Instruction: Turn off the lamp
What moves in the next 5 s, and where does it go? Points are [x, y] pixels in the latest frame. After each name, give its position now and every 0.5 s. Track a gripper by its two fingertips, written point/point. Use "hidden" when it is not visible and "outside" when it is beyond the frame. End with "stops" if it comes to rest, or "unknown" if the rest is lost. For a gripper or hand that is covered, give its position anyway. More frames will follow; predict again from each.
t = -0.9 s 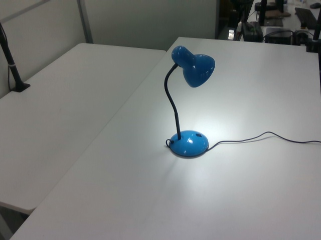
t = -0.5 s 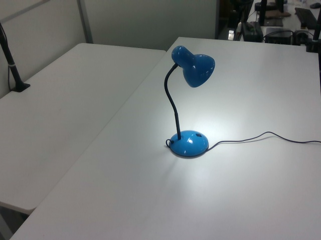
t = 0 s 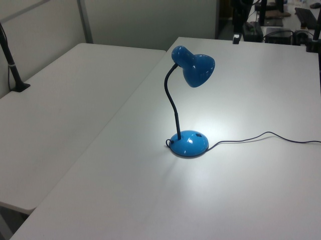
black robot gripper: [235, 43]/[236, 44] [246, 64]/[248, 65] [232, 87]/[234, 88] [216, 110]/[217, 111] [210, 121]/[211, 123] [205, 128]/[206, 129] [201, 131]/[203, 133] [200, 133]/[201, 134] [198, 134]/[200, 135] stops

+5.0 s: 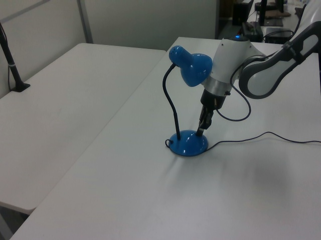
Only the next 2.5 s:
black robot gripper: [198, 134]/[199, 136] [199, 134]/[200, 136] [211, 137]/[212, 139] [232, 128]/[233, 130] [245, 94]/[247, 95] [244, 61]/[245, 62]

